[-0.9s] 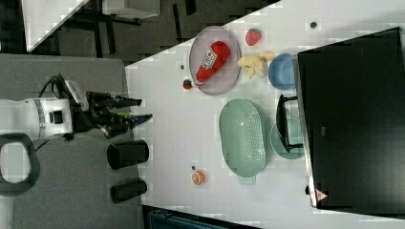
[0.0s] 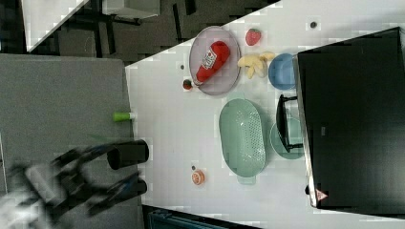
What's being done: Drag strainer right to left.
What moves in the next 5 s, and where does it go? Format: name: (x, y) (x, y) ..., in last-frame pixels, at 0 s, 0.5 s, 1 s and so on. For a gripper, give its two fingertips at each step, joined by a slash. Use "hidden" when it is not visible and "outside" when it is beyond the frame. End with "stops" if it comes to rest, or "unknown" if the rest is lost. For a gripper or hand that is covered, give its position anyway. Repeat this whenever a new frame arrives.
green oval strainer: (242, 138) (242, 138) (242, 138) (242, 138) (238, 137) (229, 137) (214, 137) (206, 137) (200, 138) (190, 138) (178, 138)
black two-finger gripper: (124, 146)/(141, 177) (162, 140)/(174, 169) (200, 134)/(208, 160) (238, 127)/(241, 152) (234, 126)/(237, 151) (226, 125)/(229, 150) (214, 125)/(217, 148) (206, 126)/(208, 148) (199, 127)/(201, 148) (188, 128)/(190, 149) (175, 130)/(178, 150)

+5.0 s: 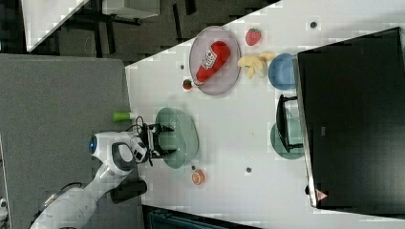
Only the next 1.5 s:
green oval strainer: (177, 138) (170, 141) stops
black two-finger gripper: (174, 130)/(177, 151) (167, 133)/(170, 153) (168, 138)/(169, 159) (173, 143)/(172, 164)

